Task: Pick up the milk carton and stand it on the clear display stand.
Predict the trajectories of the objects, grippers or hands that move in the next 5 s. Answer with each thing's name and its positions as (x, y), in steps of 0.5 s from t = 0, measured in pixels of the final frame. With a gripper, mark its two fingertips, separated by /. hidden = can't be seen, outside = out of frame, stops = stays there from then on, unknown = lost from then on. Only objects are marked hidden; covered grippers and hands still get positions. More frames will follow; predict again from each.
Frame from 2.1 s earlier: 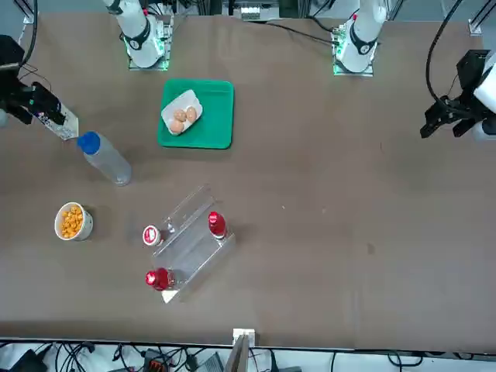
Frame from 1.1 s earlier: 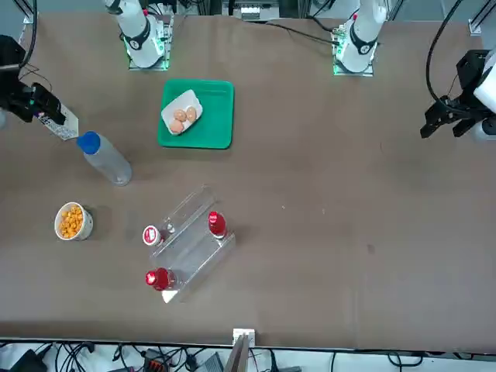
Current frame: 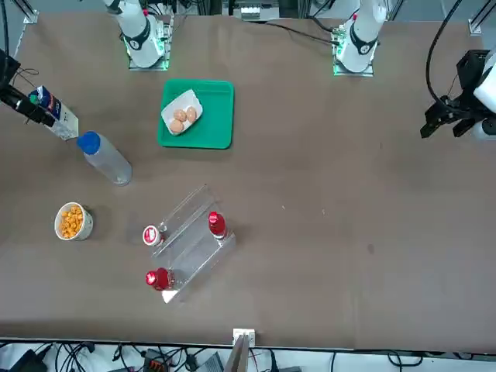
left gripper: (51, 124)/(37, 120) (36, 124)/(21, 106) (23, 125)/(9, 95) (17, 125)/(10, 93) (17, 118)/(15, 88) (22, 113)/(23, 84) (28, 106)/(28, 79) (30, 105)/(29, 79) (33, 105)/(31, 80) (35, 106)/(33, 81) (36, 107)/(35, 82)

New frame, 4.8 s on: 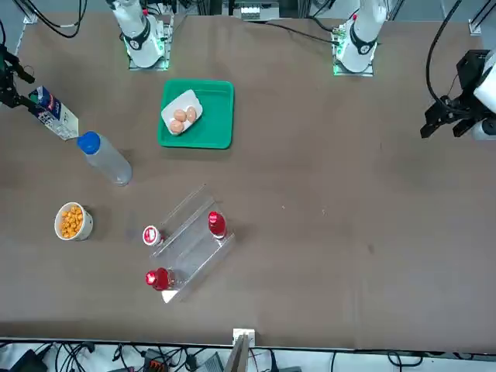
blue and white milk carton: (54, 114) (54, 114) (54, 114) (54, 114) (54, 114) (55, 113) (54, 111) (44, 108) (30, 108) (19, 123) (26, 145)
left gripper: (36, 106)/(34, 81) (36, 107)/(36, 83) (38, 109)/(37, 84) (40, 110)/(40, 85) (42, 112)/(40, 87) (42, 110)/(41, 91) (41, 108)/(39, 91) (30, 103)/(28, 86) (19, 98)/(17, 81) outside outside

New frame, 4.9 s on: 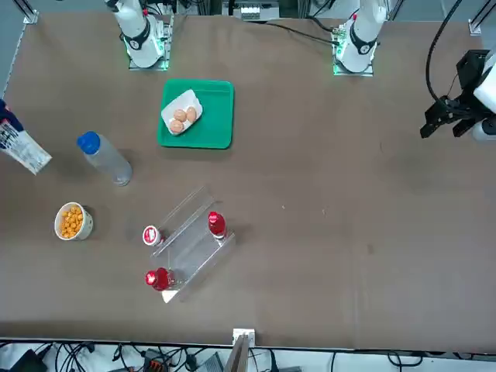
blue and white milk carton: (19, 143) (47, 154) (75, 165) (99, 172) (122, 178) (136, 185) (148, 195) (158, 201) (165, 207) (172, 213) (174, 218)
left gripper: outside outside (68, 153)/(83, 142) (86, 160)/(100, 148) (110, 170)/(124, 156) (124, 179)/(138, 165) (137, 189)/(151, 176) (147, 197)/(160, 182) (156, 203)/(169, 189) (163, 210)/(176, 195) (165, 215)/(178, 201)

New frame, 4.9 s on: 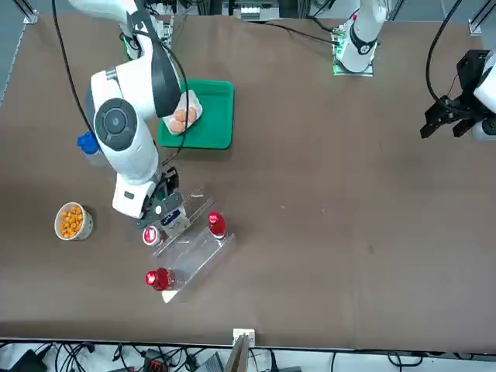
blue and white milk carton: (173, 216) (177, 222) (181, 227) (181, 229) (181, 229) (179, 229) (177, 228) stops
left gripper: (164, 214)/(177, 199) (169, 220)/(181, 205) (173, 226)/(185, 211) (173, 227)/(185, 212) (174, 230)/(186, 215) (173, 231)/(185, 216) (170, 231)/(184, 218) (167, 233)/(184, 218) (163, 234)/(184, 215) (159, 231)/(180, 211) (100, 193)/(130, 184)

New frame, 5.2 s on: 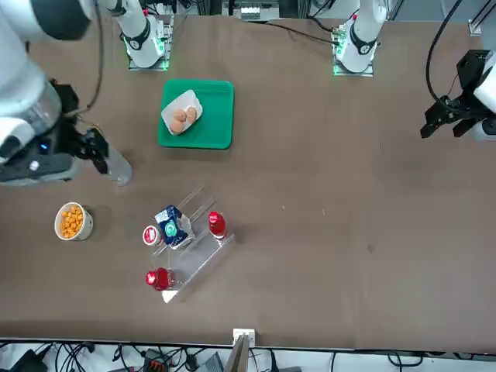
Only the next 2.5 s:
left gripper: (71, 174)/(105, 171) (41, 151)/(77, 148) (33, 136)/(67, 132) (26, 127)/(59, 124) (21, 117)/(54, 115) (19, 114)/(53, 112)

